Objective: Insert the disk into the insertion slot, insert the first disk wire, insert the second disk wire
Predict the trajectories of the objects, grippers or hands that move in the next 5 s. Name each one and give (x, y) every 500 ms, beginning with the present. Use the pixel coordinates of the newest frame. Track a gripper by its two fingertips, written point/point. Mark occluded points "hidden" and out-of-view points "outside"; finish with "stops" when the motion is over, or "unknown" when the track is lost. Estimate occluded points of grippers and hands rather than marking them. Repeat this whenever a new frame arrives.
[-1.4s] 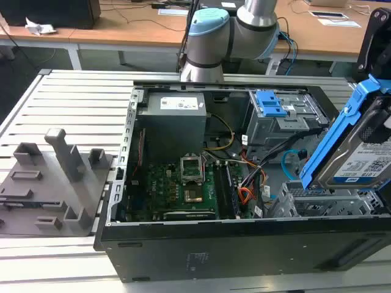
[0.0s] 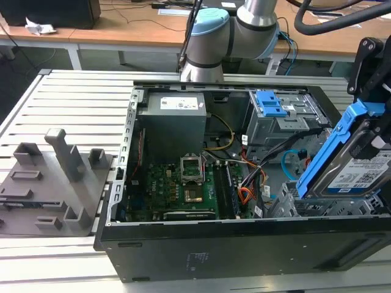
hard disk in blue caddy: (351, 154) (349, 154) (347, 153) (345, 153) (343, 153) (341, 155) (339, 158) (338, 160) (337, 161) (335, 164) (333, 167)
gripper: (347, 135)/(359, 152) (342, 138)/(353, 155) (337, 131)/(347, 147) (336, 133)/(346, 149) (335, 135)/(345, 151) (333, 137)/(342, 152) (330, 140)/(339, 156) (330, 142)/(338, 157) (328, 143)/(337, 159) (326, 147)/(334, 162) (324, 150)/(332, 165)

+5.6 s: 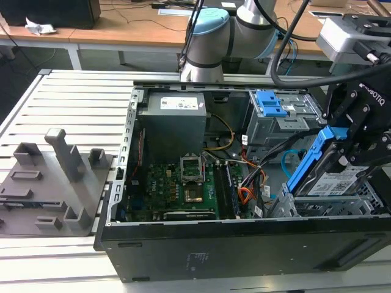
hard disk in blue caddy: (332, 170) (326, 179) (321, 188) (316, 197) (311, 206) stops
gripper: (323, 152)/(331, 167) (322, 153)/(330, 168) (321, 154)/(329, 169) (321, 155)/(328, 170) (320, 155)/(328, 170) (320, 153)/(330, 172) (321, 156)/(328, 170) (324, 163)/(324, 163) (324, 163)/(324, 163) (321, 167)/(321, 167) (319, 170)/(319, 170)

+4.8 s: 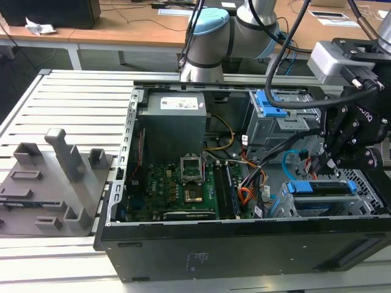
gripper: (320, 169)/(320, 169) (319, 172)/(319, 172) (321, 173)/(321, 174) (321, 173)/(321, 174) (321, 173)/(321, 174) (320, 173)/(321, 174) (319, 170)/(323, 178) (321, 166)/(325, 174) (321, 165)/(325, 173) (317, 159)/(321, 166) (316, 156)/(320, 163)

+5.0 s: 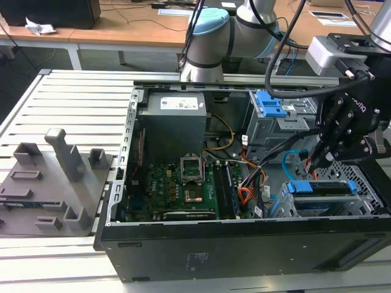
gripper: (316, 156)/(320, 163) (313, 150)/(316, 157) (312, 148)/(315, 155) (312, 148)/(315, 155) (311, 147)/(314, 154) (315, 148)/(318, 154) (316, 148)/(320, 154) (315, 152)/(318, 158) (315, 152)/(318, 159) (316, 149)/(320, 155) (314, 148)/(317, 155)

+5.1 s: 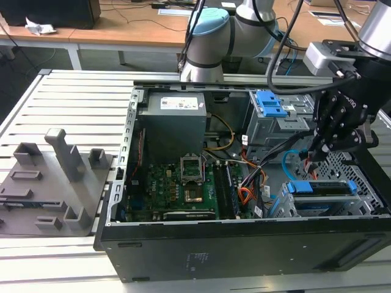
red and orange disk wire with black connector: (310, 168) (310, 168) (311, 168) (313, 170) (316, 171) (318, 172) (320, 174) (322, 174) stops
gripper: (314, 149)/(317, 155) (313, 152)/(316, 158) (313, 153)/(316, 158) (314, 154)/(316, 157) (321, 155)/(322, 158) (327, 166)/(329, 169) (330, 171)/(332, 174) (332, 173)/(334, 176) (333, 174)/(335, 177) (334, 177)/(336, 180) (334, 177)/(336, 181)

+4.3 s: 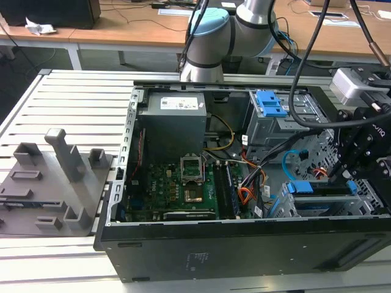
gripper: (334, 176)/(336, 179) (334, 178)/(335, 181) (334, 177)/(336, 180) (334, 177)/(336, 181) (333, 175)/(337, 182) (340, 164)/(345, 171) (349, 157)/(350, 158) (343, 157)/(343, 158) (330, 158)/(330, 158) stops

